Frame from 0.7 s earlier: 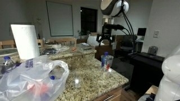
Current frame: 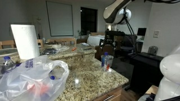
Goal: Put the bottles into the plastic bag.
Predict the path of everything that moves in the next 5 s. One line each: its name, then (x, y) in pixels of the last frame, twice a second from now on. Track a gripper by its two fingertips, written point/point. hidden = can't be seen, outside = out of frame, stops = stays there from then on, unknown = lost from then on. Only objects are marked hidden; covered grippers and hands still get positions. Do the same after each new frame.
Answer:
clear water bottle with blue cap: (105, 62) (105, 62) (105, 61) (98, 58) (85, 53) (72, 48) (57, 49) (61, 51) (64, 54) (64, 57) (55, 61)
gripper: (112, 52)/(102, 52) (109, 54)/(103, 54) (107, 55)/(104, 55) (106, 52)/(103, 52) (96, 42)/(93, 41) (79, 42)/(76, 40) (68, 43)/(65, 40) (74, 45)/(73, 41) (77, 47)/(75, 43) (76, 50)/(75, 47) (70, 54)/(68, 51)

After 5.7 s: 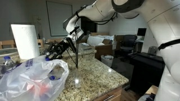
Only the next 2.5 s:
gripper: (49, 62)/(46, 58) (41, 64)/(37, 60) (47, 60)/(39, 52) (67, 49)/(60, 42) (84, 39)/(77, 34) (104, 37)/(96, 33)

